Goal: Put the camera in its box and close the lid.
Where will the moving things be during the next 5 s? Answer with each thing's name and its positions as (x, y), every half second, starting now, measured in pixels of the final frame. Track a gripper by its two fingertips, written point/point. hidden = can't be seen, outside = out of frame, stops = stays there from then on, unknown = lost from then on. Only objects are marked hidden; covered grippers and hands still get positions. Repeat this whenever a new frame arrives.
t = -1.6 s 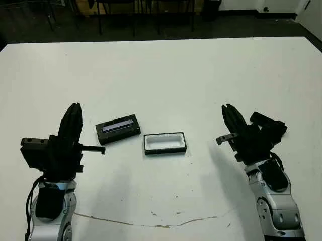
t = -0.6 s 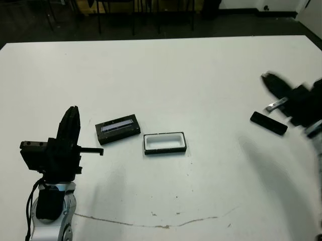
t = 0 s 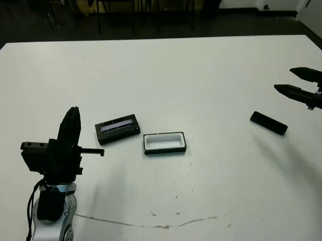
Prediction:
small black camera: (269, 123) (269, 123) (269, 123) (269, 123) (269, 123) (269, 123) (269, 123) (269, 123) (267, 123) (266, 124) (262, 126)
right gripper: (274, 86)/(289, 70) (267, 101)/(284, 84) (260, 116)/(279, 98) (254, 132)/(273, 111) (254, 131)/(275, 113) (256, 130)/(275, 115) (256, 129)/(272, 116) (256, 129)/(270, 116) (255, 129)/(270, 117) (254, 129)/(269, 118) (251, 131)/(263, 119)

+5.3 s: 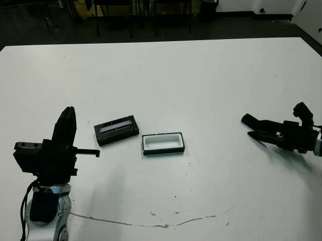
small black camera: (258, 127) (251, 130) (240, 125) (208, 107) (180, 108) (167, 127) (169, 131) (169, 133) (170, 135) (170, 136) (168, 138)
left gripper: (68, 106)/(72, 106) (68, 107)/(73, 107) (69, 107)/(74, 107) (72, 109)/(77, 109) (75, 109)/(80, 109) (76, 109)/(81, 109) (77, 109)/(81, 109) (79, 110)/(84, 110) stops
right gripper: (248, 133)/(258, 121) (243, 131)/(250, 123) (229, 127)/(237, 119) (199, 113)/(205, 100) (173, 118)/(174, 102) (162, 137)/(159, 122) (165, 141)/(163, 126) (166, 143)/(163, 127) (168, 145)/(164, 129) (168, 146)/(164, 131) (167, 147)/(162, 132)

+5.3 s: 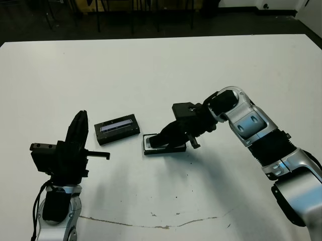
right gripper: (166, 148)/(160, 133) (164, 148)/(158, 133) (161, 148)/(155, 133) (160, 148)/(155, 133) (168, 148)/(157, 130) (177, 149)/(162, 123) (176, 154)/(165, 119) (172, 136)/(170, 105) (162, 125)/(172, 100) (165, 130)/(173, 112) (168, 135)/(173, 124)

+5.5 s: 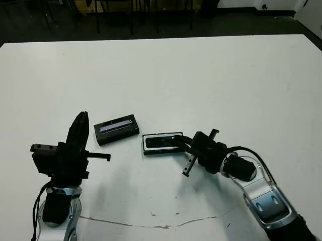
left gripper: (82, 111)/(87, 111) (80, 111)/(85, 111) (75, 110)/(79, 110) (70, 100)/(78, 105) (78, 83)/(95, 97) (92, 94)/(109, 116) (103, 105)/(116, 132) (110, 112)/(122, 138) (111, 115)/(122, 141) (109, 119)/(120, 141) (107, 126)/(116, 142)
right gripper: (171, 141)/(174, 136) (187, 129)/(190, 125) (209, 109)/(213, 106) (216, 105)/(219, 102) (222, 102)/(226, 99) (224, 102)/(228, 100) (224, 103)/(227, 100) (223, 104)/(227, 101) (225, 104)/(229, 101) stops

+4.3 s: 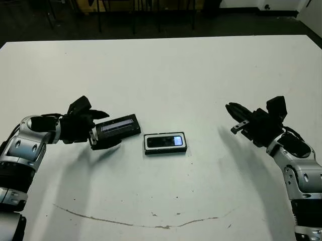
black box lid with label: (118, 129) (118, 129) (116, 124) (113, 115) (143, 121) (150, 128) (154, 134) (158, 137) (165, 139) (169, 140) (172, 142)
left gripper: (110, 116)/(122, 141) (108, 123)/(117, 141) (105, 122)/(115, 138) (102, 116)/(113, 133) (130, 118)/(140, 135) (138, 125)/(148, 141) (141, 130)/(147, 147) (145, 133)/(150, 153) (152, 134)/(155, 156) (156, 134)/(160, 154) (159, 132)/(162, 154)

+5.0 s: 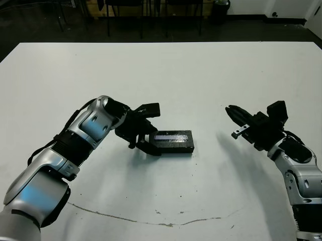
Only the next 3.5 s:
left gripper: (159, 132)/(162, 154) (157, 130)/(160, 158) (123, 124)/(131, 156) (94, 108)/(115, 130) (152, 97)/(168, 103) (165, 124)/(170, 125) (136, 114)/(141, 115) (107, 103)/(112, 104)
right gripper: (225, 108)/(229, 105) (224, 110)/(228, 107) (223, 110)/(227, 107) (222, 110)/(225, 107) (221, 109)/(225, 107) (219, 111)/(223, 109) (220, 112)/(224, 110) (221, 113)/(225, 111)

